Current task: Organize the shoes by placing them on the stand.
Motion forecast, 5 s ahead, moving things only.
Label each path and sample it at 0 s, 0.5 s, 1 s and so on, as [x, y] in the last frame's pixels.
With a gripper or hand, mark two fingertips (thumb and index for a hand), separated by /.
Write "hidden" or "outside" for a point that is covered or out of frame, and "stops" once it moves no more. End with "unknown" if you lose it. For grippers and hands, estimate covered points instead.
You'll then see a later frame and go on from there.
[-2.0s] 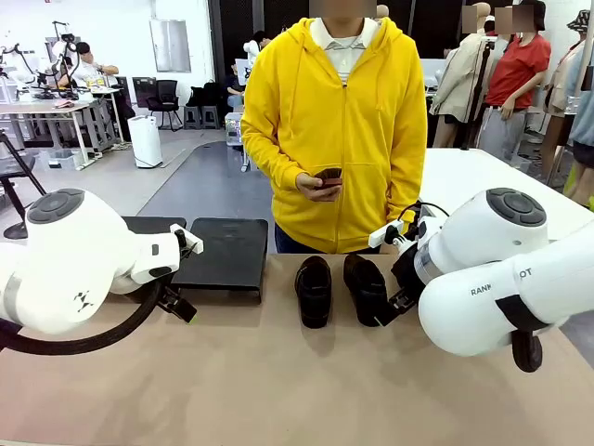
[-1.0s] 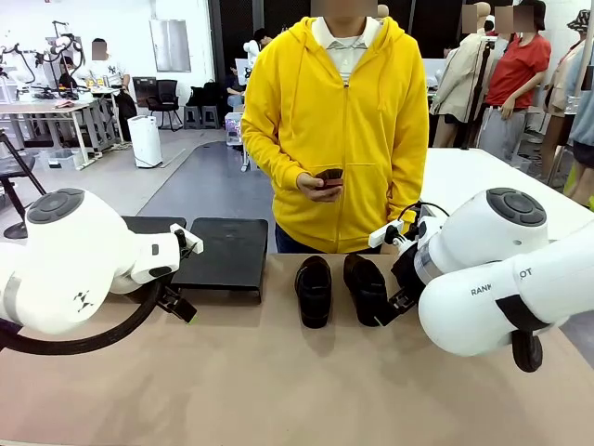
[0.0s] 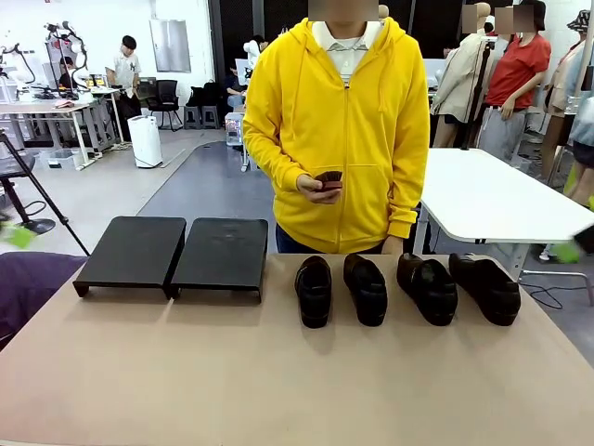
black leather shoe: [314, 292] [314, 292] [314, 292] [314, 292] [315, 282] [321, 237] [324, 203] [319, 203] [316, 203] [319, 202] [324, 199]
red wooden shoe brush: [328, 181] [323, 183] [318, 185] [312, 187] [306, 187] [298, 182] [289, 178] [284, 180] [283, 177] [298, 165] [320, 160]
hand on the left: [321, 185]/[340, 190] [315, 187]/[334, 192] [309, 189]/[329, 194] [302, 190]/[320, 197] [297, 191]/[314, 197] [288, 187]/[306, 191] [279, 185]/[298, 187] [275, 187]/[293, 189] [273, 183]/[291, 185] [293, 167]/[303, 174] [323, 154]/[325, 163]
hand on the right: [384, 255]/[392, 266] [360, 240]/[362, 253] [336, 225]/[331, 240] [328, 260]/[332, 282] [325, 268]/[334, 296] [331, 222]/[339, 252] [335, 188]/[341, 219] [331, 188]/[336, 219] [329, 188]/[335, 219] [332, 187]/[337, 219] [337, 184]/[341, 217]
robot's left gripper: [37, 242]/[16, 223] outside outside stops
robot's right gripper: outside/[552, 253] outside outside outside outside [570, 226]/[523, 241] [525, 226]/[481, 236] [512, 226]/[469, 236] [464, 262]/[429, 269] [464, 274]/[429, 279] [454, 275]/[420, 276]

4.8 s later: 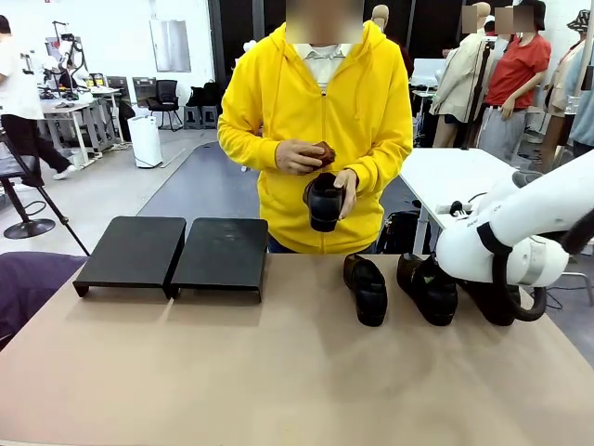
black leather shoe: [324, 201] [325, 197] [325, 197] [324, 196] [322, 195] [319, 193] [316, 194] [315, 195] [316, 189] [320, 188] [317, 211]
black leather shoe: [429, 289] [429, 289] [429, 289] [429, 289] [429, 289] [429, 289] [429, 289] [441, 285] [504, 264] [526, 286] [523, 290]
red wooden shoe brush: [321, 154] [318, 169] [319, 168] [312, 162] [304, 154] [287, 159] [281, 167] [279, 170] [282, 168] stops
hand on the left: [324, 151]/[321, 164] [321, 159]/[331, 163] [321, 157]/[332, 162] [314, 155]/[324, 161] [305, 153]/[313, 161] [283, 165]/[296, 170] [272, 171]/[289, 177] [270, 174]/[286, 179] [273, 173]/[289, 179] stops
hand on the right: [336, 186]/[341, 218] [338, 182]/[343, 214] [339, 182]/[343, 214] [338, 181]/[342, 212] [336, 179]/[340, 211] [333, 178]/[338, 209] [331, 179]/[336, 210] [329, 180]/[334, 212] [329, 174]/[334, 206] [334, 172]/[338, 204] [330, 197]/[335, 229]
robot's right gripper: [461, 276]/[426, 278] [456, 276]/[422, 276] [459, 273]/[426, 270] [462, 276]/[428, 272] [459, 287]/[426, 284] [450, 285]/[432, 284] [440, 286]/[439, 286] [440, 286]/[438, 286] [518, 264]/[515, 263] [544, 276]/[542, 276] [543, 282]/[541, 282]

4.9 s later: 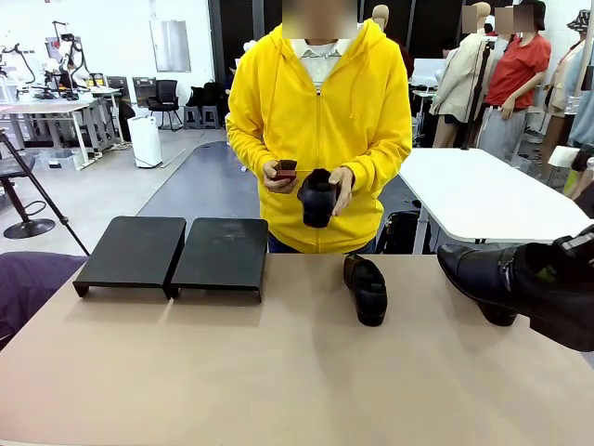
black leather shoe: [317, 197] [315, 267] [315, 288] [316, 291] [316, 291] [316, 291] [316, 291] hidden hidden hidden hidden
black leather shoe: [528, 290] [503, 289] [548, 289] [523, 296] [391, 304] [277, 321] [260, 324] [243, 354] [230, 360] [222, 361] [218, 364]
red wooden shoe brush: [286, 170] [283, 175] [282, 176] [288, 175] [298, 173] [299, 174] [293, 173] [293, 173] [295, 173] [299, 175] [307, 178]
hand on the left: [276, 174]/[291, 180] [274, 178]/[289, 184] [273, 179]/[288, 186] [279, 178]/[294, 185] [289, 176]/[306, 183] [291, 176]/[307, 183] [286, 176]/[302, 183] [286, 176]/[302, 183] [287, 177]/[304, 183] [292, 179]/[308, 184] [299, 182]/[316, 188]
hand on the right: [331, 182]/[335, 215] [327, 256]/[333, 286] [325, 278]/[334, 306] [334, 262]/[345, 286] [357, 250]/[364, 266] outside outside outside outside [370, 254]/[378, 265] outside
robot's right gripper: [544, 281]/[542, 281] [514, 281]/[512, 281] [577, 290]/[574, 289] [589, 294]/[586, 293] [436, 294]/[432, 293] [291, 308]/[288, 307] [281, 315]/[278, 314] [262, 343]/[259, 343] [256, 348]/[253, 347] [237, 359]/[235, 358] [240, 367]/[220, 364]

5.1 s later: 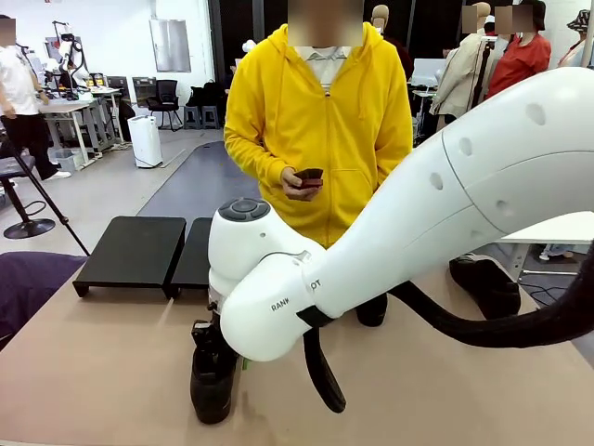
black leather shoe: [367, 289] [367, 289] [367, 289] [367, 289] [367, 289] [368, 281] [364, 251] [348, 204] [342, 193] [338, 190] [334, 187]
red wooden shoe brush: [308, 178] hidden hidden [316, 179] [311, 182] [312, 184] [310, 185] [305, 186] [301, 185] [298, 184] [295, 182]
hand on the left: [301, 182]/[317, 189] [313, 181]/[329, 187] [316, 180]/[332, 187] [307, 181]/[323, 189] [302, 185]/[318, 192] [303, 187]/[320, 194] [301, 187]/[318, 195] [296, 189]/[312, 197] [293, 188]/[309, 196] [289, 187]/[306, 194] [286, 185]/[303, 192]
hand on the right: outside outside [375, 242]/[378, 264] [378, 264]/[391, 294] [377, 281]/[390, 308] [380, 275]/[392, 302] [377, 245]/[388, 272] [361, 193]/[371, 222] [355, 180]/[364, 210] [350, 176]/[359, 208] [346, 173]/[354, 205]
robot's left gripper: outside outside outside outside outside outside outside outside outside [135, 285]/[95, 270] [277, 343]/[229, 329]
robot's right gripper: [242, 366]/[217, 363] [269, 342]/[218, 339] [417, 330]/[365, 333] [493, 390]/[433, 397] [512, 373]/[453, 373] outside outside outside stops

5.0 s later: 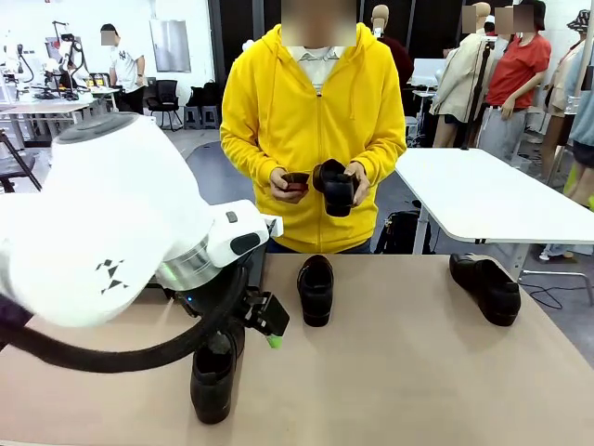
black leather shoe: [334, 187] [343, 189] [351, 190] [357, 192] [359, 195] [357, 194] stops
black leather shoe: [217, 365] [217, 365] [217, 365] [217, 365] [218, 366] [219, 367] [202, 364] [124, 355] [27, 333] [20, 327] [56, 309]
red wooden shoe brush: [295, 182] [320, 167] [335, 162] [344, 165] [343, 165] [343, 164] stops
hand on the left: [286, 185]/[303, 192] [315, 165]/[328, 164] [333, 157]/[346, 154] [344, 158]/[358, 155] [343, 158]/[356, 155] [341, 157]/[354, 156] stops
hand on the right: [346, 173]/[354, 205] [355, 175]/[364, 208] [362, 177]/[371, 210] [369, 179]/[377, 211] [371, 182]/[381, 213] [369, 181]/[378, 213] stops
robot's left gripper: [277, 343]/[229, 329] [273, 353]/[224, 335] [266, 354]/[220, 344] [272, 376]/[227, 367] [261, 381]/[228, 375] [247, 379]/[238, 377] [230, 375]/[228, 374] [97, 378]/[96, 376] outside outside [6, 349]/[4, 348]

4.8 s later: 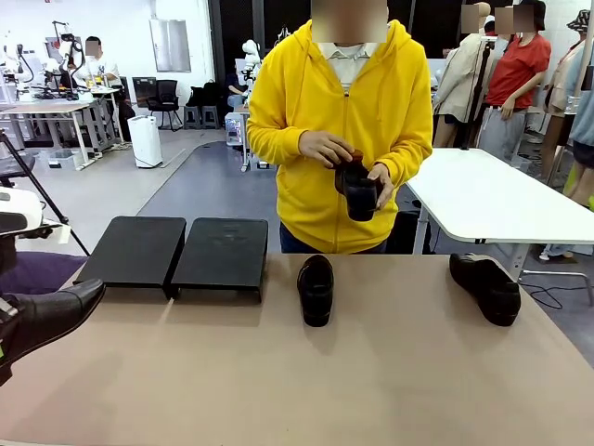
black leather shoe: [30, 326] [97, 283] [171, 241] [200, 226] [194, 225] [197, 227] [196, 239] [197, 242] stops
robot's left gripper: outside [92, 281]/[90, 280] [199, 222]/[197, 223] [208, 225]/[206, 225] [208, 225]/[206, 226] [204, 227]/[203, 227] [202, 243]/[201, 243] [209, 242]/[202, 242] [222, 232]/[196, 235] [195, 224]/[159, 229] [96, 201]/[60, 218]

